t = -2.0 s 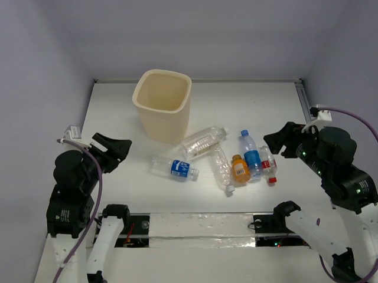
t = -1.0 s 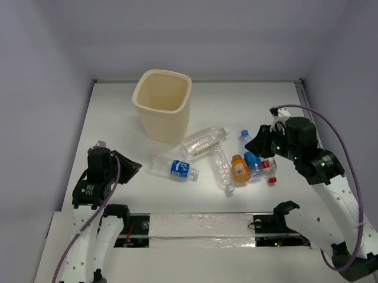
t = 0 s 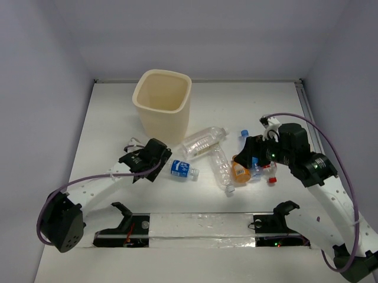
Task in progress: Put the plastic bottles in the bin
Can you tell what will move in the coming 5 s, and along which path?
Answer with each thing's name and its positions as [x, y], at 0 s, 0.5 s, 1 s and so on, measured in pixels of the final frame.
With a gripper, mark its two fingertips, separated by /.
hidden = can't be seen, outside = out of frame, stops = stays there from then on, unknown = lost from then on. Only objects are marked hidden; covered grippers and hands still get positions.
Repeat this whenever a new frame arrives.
clear bottle with blue label and white cap: [174, 167] [174, 167] [169, 172] [163, 141] [149, 88] [147, 73] [162, 106] hidden hidden hidden hidden
slim clear unlabelled bottle: [221, 168] [221, 168] [221, 168] [222, 168] [223, 168] [226, 163] [213, 102] [185, 79] [169, 97] [167, 104] [167, 104]
robot's left gripper: [157, 171]/[169, 155] [156, 170]/[167, 156] [153, 171]/[160, 162] [147, 147]/[155, 139] [130, 85]/[140, 77] [137, 67]/[149, 61] [137, 71]/[157, 62] [153, 110]/[156, 109] [166, 129]/[170, 128] [216, 144]/[218, 145] [230, 170]/[247, 171]
robot's right gripper: [234, 159]/[249, 154] [230, 164]/[244, 159] [221, 159]/[237, 158] [214, 157]/[230, 155] [211, 158]/[224, 156] [215, 146]/[226, 145] [205, 81]/[215, 80] [180, 58]/[190, 63] [169, 59]/[187, 65] [243, 86]/[243, 86] [263, 133]/[269, 136]

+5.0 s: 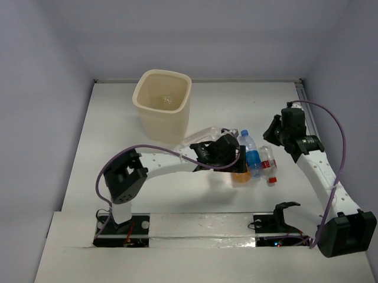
small orange bottle: [240, 169] [237, 165] [236, 162] [228, 145] [174, 61] [167, 75] hidden [174, 106] hidden [175, 105] [177, 104]
blue-tinted bottle with blue cap: [251, 156] [252, 156] [253, 156] [250, 157] [251, 153] [243, 108] [179, 62] [160, 90] hidden [164, 98] [168, 103]
robot's left gripper: [230, 169]/[246, 170] [228, 173]/[245, 173] [229, 170]/[241, 170] [219, 159]/[233, 159] [173, 82]/[187, 78] [161, 93]/[177, 87] [138, 93]/[156, 87] [141, 106]/[158, 101] [201, 117]/[202, 117] [204, 120]/[222, 128] [196, 130]/[212, 142]
robot's right gripper: [264, 134]/[267, 135] [249, 135]/[266, 140] [243, 139]/[259, 143] [241, 143]/[255, 147] [245, 139]/[255, 142] [240, 94]/[250, 98] [180, 47]/[188, 51] [155, 66]/[173, 71] [250, 83]/[250, 83] [271, 138]/[284, 150] [270, 143]/[286, 156]

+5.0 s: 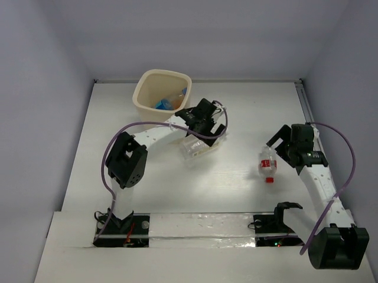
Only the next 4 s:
large clear bottle with white cap: [203, 143] [204, 144] [203, 143] [178, 98] [153, 54] [160, 87] [159, 88] stops
small bottle with red label and red cap: [269, 164] [269, 164] [269, 164] [268, 150] [267, 137] [233, 105] [185, 73] [175, 95] [176, 101]
robot's left gripper: [196, 130]/[212, 142] [198, 136]/[213, 148] [198, 141]/[212, 150] [208, 93]/[226, 101] [144, 64]/[164, 61] [143, 80]/[165, 76] [123, 84]/[146, 77] [117, 102]/[140, 93] [112, 107]/[135, 97]
robot's right gripper: [270, 143]/[286, 156] [268, 147]/[285, 159] [262, 153]/[278, 162] [264, 146]/[273, 151] [265, 127]/[273, 132] [229, 94]/[238, 97] [180, 59]/[189, 62] [169, 61]/[186, 66] [252, 96]/[252, 96]

